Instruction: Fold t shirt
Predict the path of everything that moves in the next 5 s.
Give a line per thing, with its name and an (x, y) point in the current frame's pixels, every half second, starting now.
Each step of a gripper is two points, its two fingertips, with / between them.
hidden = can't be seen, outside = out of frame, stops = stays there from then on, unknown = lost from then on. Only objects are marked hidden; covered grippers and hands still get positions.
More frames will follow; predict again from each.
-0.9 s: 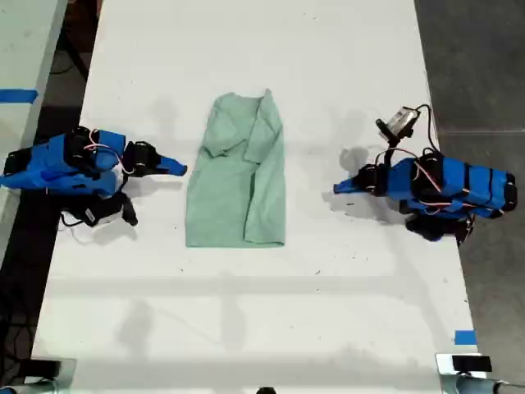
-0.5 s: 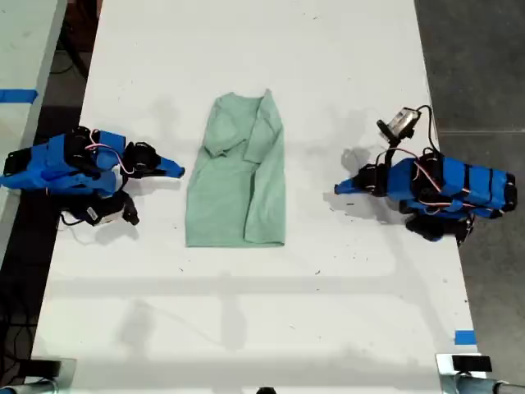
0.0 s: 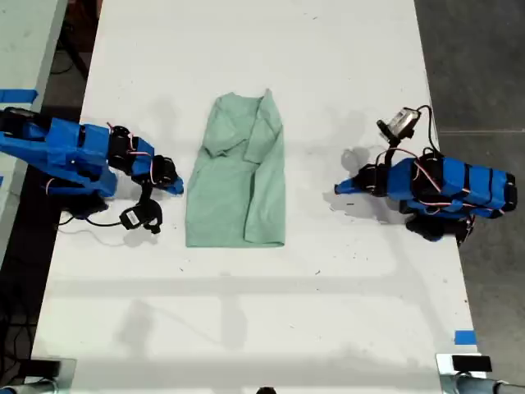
robot's left gripper: (186, 190)/(186, 190) (195, 193)/(200, 193) (191, 199)/(201, 198) (192, 198)/(192, 198) (205, 196)/(206, 196) (229, 193)/(230, 193) (244, 196)/(251, 196) (241, 183)/(246, 183) (190, 148)/(190, 148) (186, 166)/(186, 166) (186, 164)/(186, 164)

